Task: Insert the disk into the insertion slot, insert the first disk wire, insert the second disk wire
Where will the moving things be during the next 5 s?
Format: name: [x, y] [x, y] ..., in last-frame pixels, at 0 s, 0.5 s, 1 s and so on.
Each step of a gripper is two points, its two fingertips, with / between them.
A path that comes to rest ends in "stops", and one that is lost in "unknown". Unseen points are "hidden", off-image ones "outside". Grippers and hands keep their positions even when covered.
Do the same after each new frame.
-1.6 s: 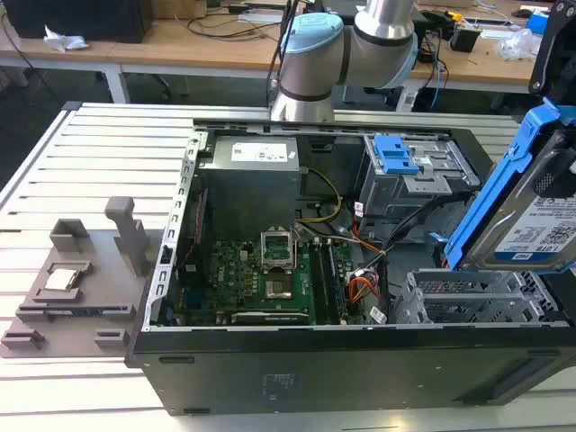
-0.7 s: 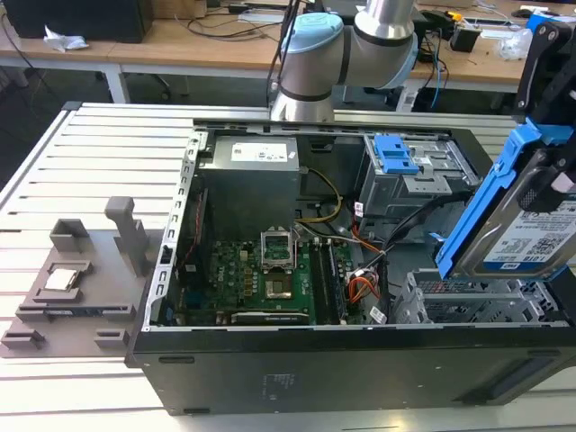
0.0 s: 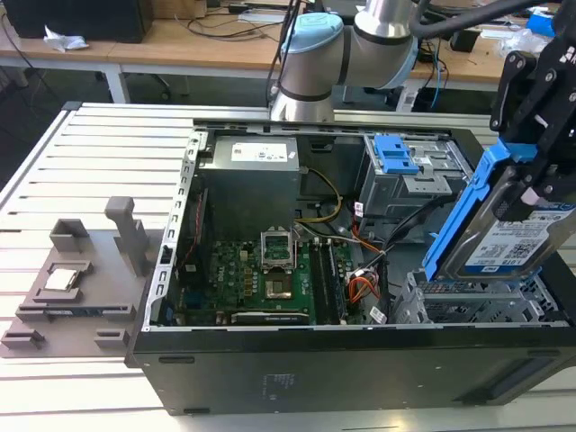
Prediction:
hard disk in blue caddy: [517, 216] [511, 225] [506, 232] [501, 237] [494, 246] [490, 251] [486, 255] [482, 260] [479, 263] [479, 264] [461, 293]
gripper: [492, 191]/[506, 214] [483, 202]/[497, 225] [481, 207]/[494, 229] [476, 213]/[490, 236] [472, 221]/[484, 244] [469, 226]/[481, 248] [467, 229]/[479, 252] [464, 234]/[476, 256] [462, 238]/[473, 261] stops

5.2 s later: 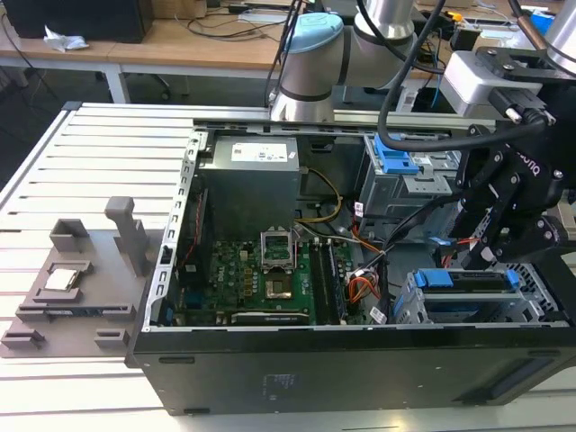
gripper: [460, 235]/[475, 264] [460, 235]/[475, 264] [460, 236]/[474, 264] [459, 237]/[473, 266] [458, 240]/[472, 268] [456, 242]/[470, 271] [454, 246]/[468, 274] [454, 246]/[468, 275] [456, 252]/[465, 269] [465, 260]/[465, 261] [472, 260]/[472, 261]

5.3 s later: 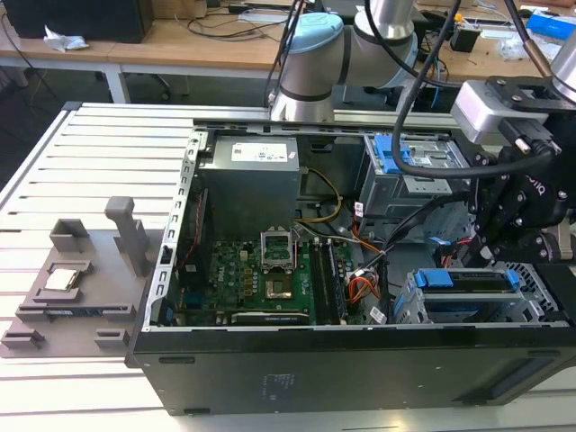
gripper: [475, 260]/[475, 261] [480, 260]/[480, 261] [485, 260]/[486, 261] [491, 261]/[491, 261] [495, 262]/[495, 263] [500, 265]/[500, 265] [501, 265]/[502, 266] [502, 265]/[502, 266] [502, 265]/[503, 266] [498, 258]/[507, 274] [488, 239]/[496, 254]

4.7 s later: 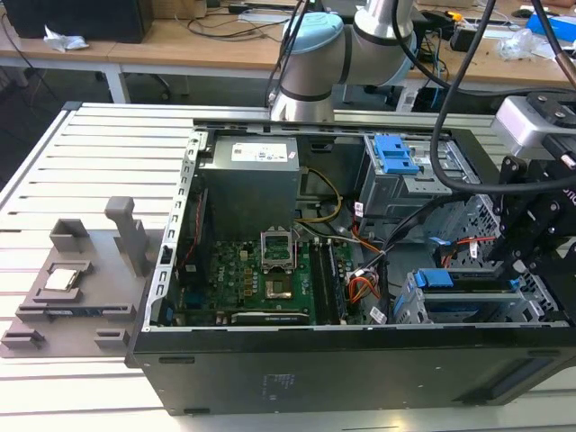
gripper: [498, 257]/[507, 274] [483, 230]/[491, 244] [487, 229]/[495, 243] [502, 231]/[512, 245] [504, 232]/[513, 245] [507, 237]/[510, 241] [507, 237]/[510, 241] [502, 232]/[505, 237] [487, 236]/[490, 240] [485, 245]/[488, 250] [485, 253]/[488, 258]

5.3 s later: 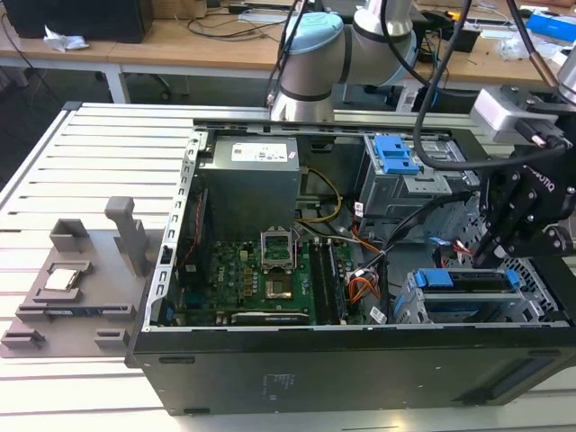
gripper: [486, 257]/[489, 262] [486, 262]/[489, 267] [487, 264]/[490, 269] [489, 266]/[492, 271] [488, 269]/[491, 274] [486, 267]/[492, 277] [497, 251]/[504, 262] [503, 248]/[505, 250] [504, 247]/[505, 248] [505, 247]/[505, 248] [501, 242]/[508, 253]

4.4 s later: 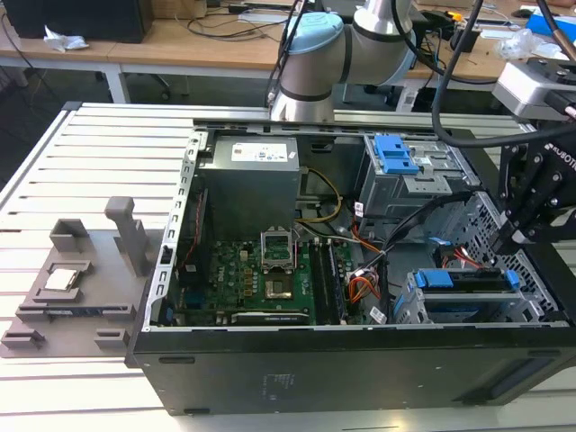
gripper: [505, 247]/[505, 248] [501, 242]/[508, 253] [492, 239]/[499, 249] [467, 236]/[473, 245] [451, 235]/[457, 244] [445, 238]/[451, 246] [443, 239]/[449, 247] [443, 246]/[449, 253] [442, 250]/[448, 258] stops

